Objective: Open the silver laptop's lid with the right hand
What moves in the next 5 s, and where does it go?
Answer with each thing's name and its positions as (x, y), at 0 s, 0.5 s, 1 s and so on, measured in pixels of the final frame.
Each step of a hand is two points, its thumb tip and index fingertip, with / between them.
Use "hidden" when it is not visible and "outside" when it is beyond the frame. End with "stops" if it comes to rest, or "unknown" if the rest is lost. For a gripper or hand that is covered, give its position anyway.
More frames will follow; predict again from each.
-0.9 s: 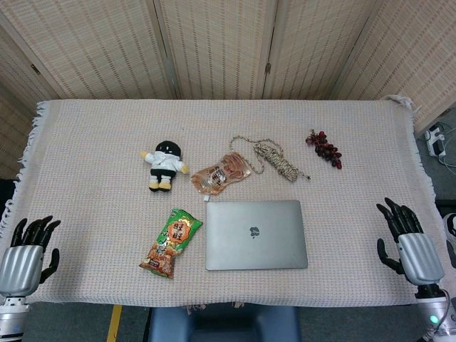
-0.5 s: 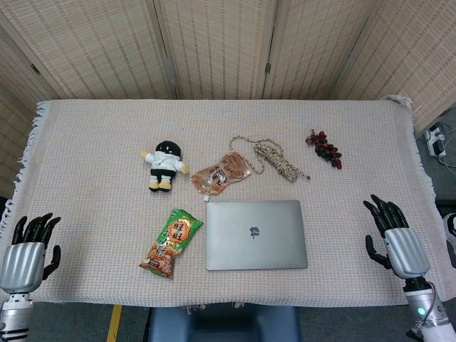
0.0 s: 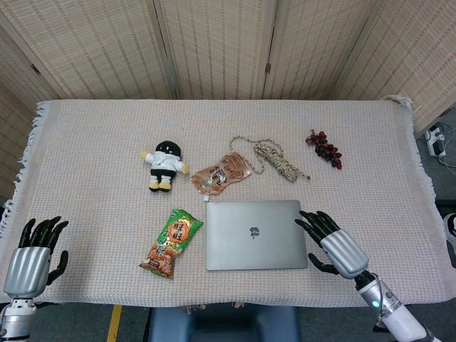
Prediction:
silver laptop: (256, 235) (256, 235) (256, 235) (255, 233) (254, 230) (253, 224) (250, 214) (247, 208) (246, 206) stops
brown spouted pouch: (220, 174) (220, 174) (220, 174) (220, 174) (220, 173) (220, 173) (219, 170) (219, 165) stops
left robot hand: (66, 252)/(68, 222) (74, 254)/(75, 223) (77, 255)/(79, 224) (76, 255)/(78, 223) (76, 255)/(77, 223) (76, 254)/(78, 222) (82, 253)/(85, 222) (115, 259)/(127, 239) (157, 264)/(177, 243) (181, 261)/(202, 241) (189, 253)/(207, 234)
right robot hand: (310, 254)/(295, 220) (267, 271)/(244, 239) (255, 271)/(230, 242) (252, 268)/(228, 239) (250, 264)/(226, 238) (248, 257)/(225, 234) (246, 244)/(223, 224) (242, 232)/(218, 212) (240, 228)/(217, 208) (239, 226)/(217, 206) (238, 224)/(216, 204)

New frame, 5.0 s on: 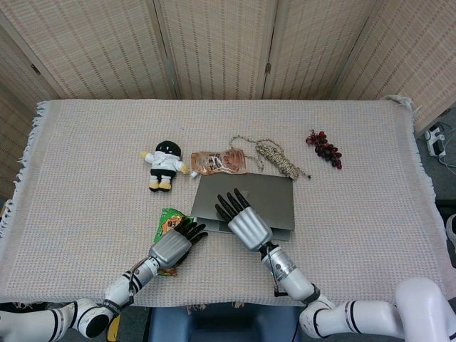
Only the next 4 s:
silver laptop: (244, 204) (244, 203) (244, 202) (244, 201) (245, 192) (246, 185) stops
brown spouted pouch: (218, 162) (218, 161) (217, 159) (217, 158) (217, 156) stops
left robot hand: (189, 253)/(207, 234) (189, 251)/(207, 232) (188, 251)/(206, 232) (188, 251)/(206, 232) (188, 251)/(206, 232) (189, 251)/(207, 232) (189, 252)/(208, 232) (172, 242)/(190, 218) (123, 225)/(136, 197)
right robot hand: (238, 224)/(216, 204) (242, 223)/(222, 202) (254, 207)/(237, 182) (269, 181)/(254, 156) (279, 157)/(266, 132) (291, 143)/(282, 115) (292, 138)/(285, 109) (311, 152)/(302, 120) (349, 191)/(341, 156)

